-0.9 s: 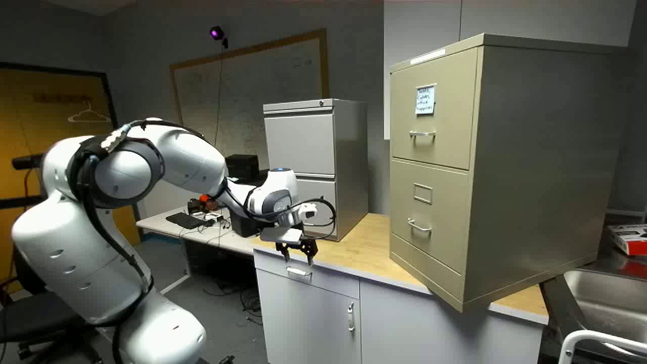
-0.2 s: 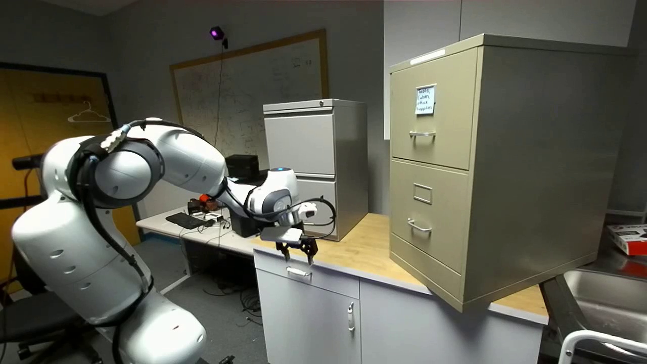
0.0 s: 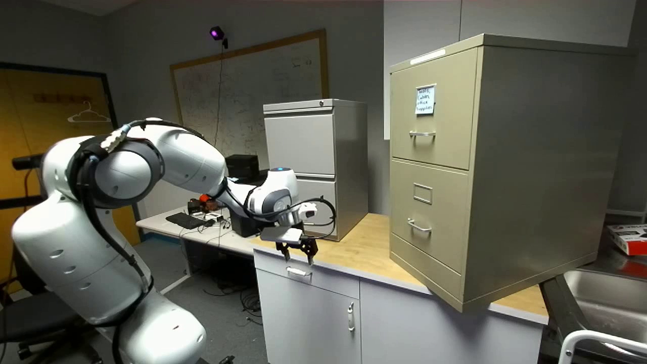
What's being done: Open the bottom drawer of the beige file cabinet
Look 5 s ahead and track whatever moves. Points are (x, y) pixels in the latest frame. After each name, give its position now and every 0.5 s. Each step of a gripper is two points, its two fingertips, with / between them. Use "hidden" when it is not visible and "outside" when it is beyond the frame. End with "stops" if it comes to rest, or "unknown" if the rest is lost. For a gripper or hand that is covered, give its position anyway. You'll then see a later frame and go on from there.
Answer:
gripper: (311, 263)/(289, 260) (319, 263)/(298, 259) (347, 264)/(327, 254) (370, 262)/(351, 245) (389, 244)/(371, 224) (406, 230)/(390, 207) (424, 241)/(410, 217) (434, 245)/(423, 221) (428, 241)/(424, 231) (424, 235)/(424, 235) (422, 237)/(422, 237)

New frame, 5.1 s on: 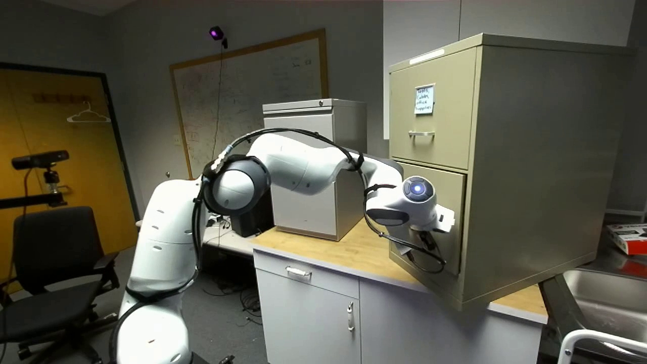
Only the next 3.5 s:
beige file cabinet drawer: (426, 216) (421, 220) (414, 224) (404, 227) (394, 230) stops
gripper: (421, 237)/(421, 237) (409, 241)/(409, 241) (391, 246)/(391, 246) (371, 251)/(371, 251) (352, 257)/(352, 257) (343, 272)/(337, 258) (355, 275)/(342, 252) (354, 255)/(338, 238)

